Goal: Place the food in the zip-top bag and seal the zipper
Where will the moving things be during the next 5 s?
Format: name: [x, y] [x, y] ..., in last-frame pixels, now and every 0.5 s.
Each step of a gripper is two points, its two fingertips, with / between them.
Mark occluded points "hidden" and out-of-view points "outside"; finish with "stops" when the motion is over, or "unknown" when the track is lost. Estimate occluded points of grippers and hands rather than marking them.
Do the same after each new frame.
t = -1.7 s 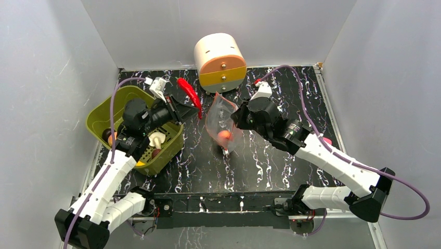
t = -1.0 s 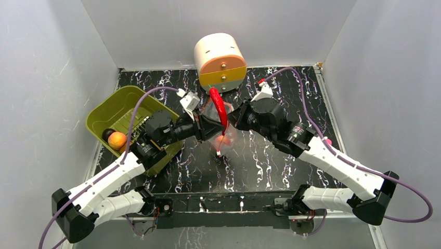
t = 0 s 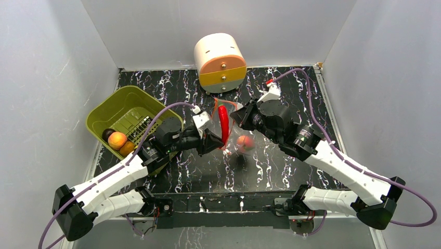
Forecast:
clear zip-top bag with orange zipper: [232, 128] [230, 128] [227, 129] [226, 129] [225, 129] [233, 130] [245, 132] stops
red chili pepper: [224, 125] [226, 129] [228, 133] [227, 133] [227, 133] [237, 136] [254, 141] [248, 140] [243, 138] [238, 134] [243, 138]
small pink peach: [245, 143] [240, 143] [235, 144] [234, 144] [233, 144] [244, 146] [262, 150] [255, 151] [250, 149] [244, 146] [249, 150]
left gripper: [224, 142]/[222, 146] [221, 138]/[222, 145] [217, 134]/[223, 144] [213, 132]/[218, 140] [209, 131]/[211, 135] [208, 125]/[213, 131] [209, 116]/[217, 126] [186, 103]/[195, 118] [163, 93]/[172, 113] [145, 93]/[155, 114] [135, 99]/[142, 118]
right gripper: [230, 113]/[231, 116] [230, 116]/[231, 118] [230, 118]/[231, 121] [230, 118]/[231, 121] [230, 118]/[231, 121] [235, 119]/[235, 121] [241, 119]/[242, 122] [243, 121]/[244, 124] [245, 123]/[246, 126] stops

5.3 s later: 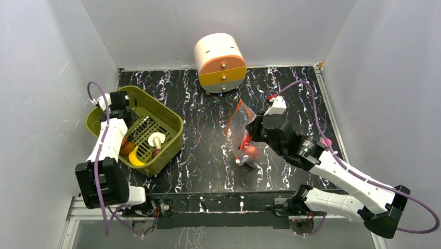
red chili pepper: [245, 140] [246, 140] [245, 140] [245, 140] [244, 140] [244, 140] [244, 140] [244, 137] [244, 133] stops
small pink peach: [252, 152] [252, 152] [252, 152] [251, 152] [251, 152] [250, 152] [251, 152] [250, 148] [250, 144] stops
large orange peach: [118, 140] [118, 140] [118, 140] [118, 140] [119, 139] [120, 138] [120, 137] [120, 137] [121, 135] [124, 131] [131, 123]
left gripper: [129, 103]/[134, 120] [125, 100]/[130, 117] [121, 95]/[125, 114] [120, 101]/[126, 118] [119, 111]/[128, 123] [119, 122]/[129, 128] [118, 123]/[130, 125] [116, 125]/[131, 125] [116, 126]/[131, 126] [119, 125]/[133, 122] [124, 123]/[138, 117]

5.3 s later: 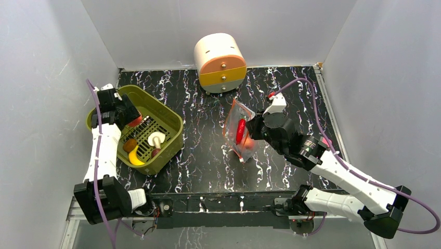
clear zip-top bag with orange zipper: [240, 130] [242, 129] [240, 129] [240, 129] [237, 129] [233, 130] [229, 131] stops
red chili pepper: [240, 131] [242, 133] [241, 135] [240, 136] [239, 136] [234, 136] [228, 137] [226, 137] stops
small pink peach: [248, 142] [247, 143] [247, 144] [247, 144] [246, 144] [242, 145] [235, 147] [232, 148] [230, 148] stops
large orange peach: [134, 119] [147, 116] [160, 113] [170, 109] [187, 111] [205, 119] [220, 126] [223, 129] [223, 131] [223, 133] [223, 135]
left gripper: [126, 122]/[139, 114] [141, 104]/[150, 118] [152, 102]/[162, 116] [159, 101]/[171, 113] [174, 107]/[187, 116] [194, 115]/[204, 124] [210, 120]/[219, 131] [213, 122]/[222, 132] [213, 122]/[221, 131] [213, 123]/[219, 130] [213, 123]/[218, 128]
right gripper: [246, 123]/[247, 126] [245, 123]/[245, 126] [242, 123]/[243, 126] [241, 122]/[242, 125] [236, 122]/[237, 125] stops

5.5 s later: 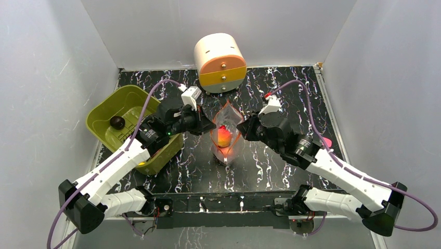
clear zip-top bag with orange zipper: [227, 133] [231, 135] [232, 136] [231, 136] [230, 138] [233, 139] [236, 135] stops
red chili pepper: [223, 137] [236, 142] [236, 142] [235, 142] [232, 143] [235, 145] [238, 141] stops
small pink peach: [225, 150] [242, 156] [243, 156] [242, 155] [241, 156] [245, 157] [248, 154] [245, 151] [246, 154] stops
large orange peach: [223, 138] [237, 140] [237, 140] [235, 140] [233, 142] [236, 143] [239, 139] [237, 137] [238, 140] stops
left gripper: [212, 123]/[216, 127] [210, 117]/[215, 126] [201, 103]/[208, 122] [184, 92]/[187, 117] [152, 90]/[159, 113] [138, 95]/[144, 115] [134, 96]/[140, 116] [130, 99]/[137, 117] [128, 101]/[136, 118] [127, 103]/[135, 118] [127, 105]/[135, 117]

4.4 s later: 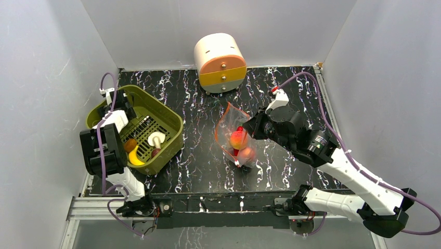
clear zip-top bag with orange zipper: [236, 135] [237, 135] [237, 135] [237, 135] [236, 135] [235, 135] [230, 132] [226, 131] stops
red chili pepper: [237, 141] [238, 141] [238, 141] [238, 141] [237, 141] [236, 142] [230, 138] [229, 137] [228, 137] [231, 140] [231, 140]
small pink peach: [247, 154] [249, 154] [249, 154] [249, 154] [247, 154] [247, 155] [241, 150] [238, 151] [237, 151] [242, 153] [240, 153]
large orange peach: [239, 140] [240, 140] [240, 140] [240, 140] [238, 140] [238, 140] [232, 136] [230, 136] [228, 136] [232, 138] [232, 138]
dark purple plum: hidden hidden hidden hidden hidden [158, 112] [171, 111] [188, 113] [209, 120] [221, 128] [222, 128]
left gripper: [127, 102]/[135, 118] [127, 106]/[134, 118] [128, 102]/[136, 113] [130, 100]/[139, 112] [144, 100]/[151, 114] [156, 102]/[163, 115] [168, 104]/[177, 113] [185, 108]/[192, 115] [207, 114]/[214, 123] [218, 121]/[226, 131] [220, 120]/[229, 131]
right gripper: [243, 124]/[243, 127] [243, 124]/[244, 127] [243, 124]/[244, 127] [243, 124]/[244, 127] [242, 124]/[243, 127] [240, 124]/[240, 127] [235, 121]/[236, 124] [231, 120]/[232, 123] stops

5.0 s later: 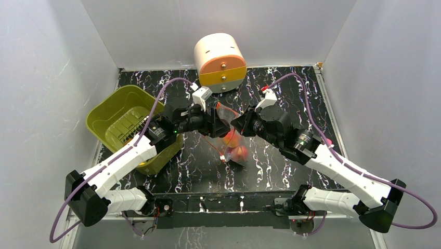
clear zip-top bag with orange zipper: [226, 134] [227, 135] [229, 136] [232, 136] [235, 137] [236, 139] [236, 139] [237, 138] [238, 140] [240, 136] [239, 133]
red chili pepper: [231, 140] [233, 141] [234, 138] [237, 137] [239, 138] [240, 140] [239, 141] [239, 139] [239, 139] [241, 136] [240, 133]
small pink peach: [240, 153] [242, 156] [243, 154] [246, 153] [249, 155] [251, 158] [250, 157] [250, 154] [251, 154] [254, 153] [254, 148]
large orange peach: [232, 138] [236, 140] [237, 138] [239, 136] [241, 137] [242, 140] [242, 140] [242, 138] [241, 139] [243, 138] [243, 133]
dark purple plum: [222, 128] [228, 151] [229, 151] [232, 150] [235, 151] [236, 154] [235, 154] [235, 151] [235, 152] [238, 151] [238, 147]
left gripper: [220, 120]/[229, 131] [218, 112]/[231, 130] [213, 109]/[225, 127] [198, 101]/[202, 124] [174, 93]/[178, 118] [152, 98]/[160, 121] [147, 101]/[158, 123] [148, 104]/[158, 123] [145, 113]/[151, 127] [139, 118]/[142, 131] [134, 131]/[144, 135]
right gripper: [231, 121]/[232, 124] [231, 123]/[232, 126] [235, 123]/[236, 126] [240, 123]/[241, 125] [243, 124]/[244, 127] [244, 126]/[245, 129] [242, 126]/[243, 129] [244, 127]/[245, 130] [244, 129]/[245, 132] [246, 122]/[247, 125] [246, 118]/[247, 121]

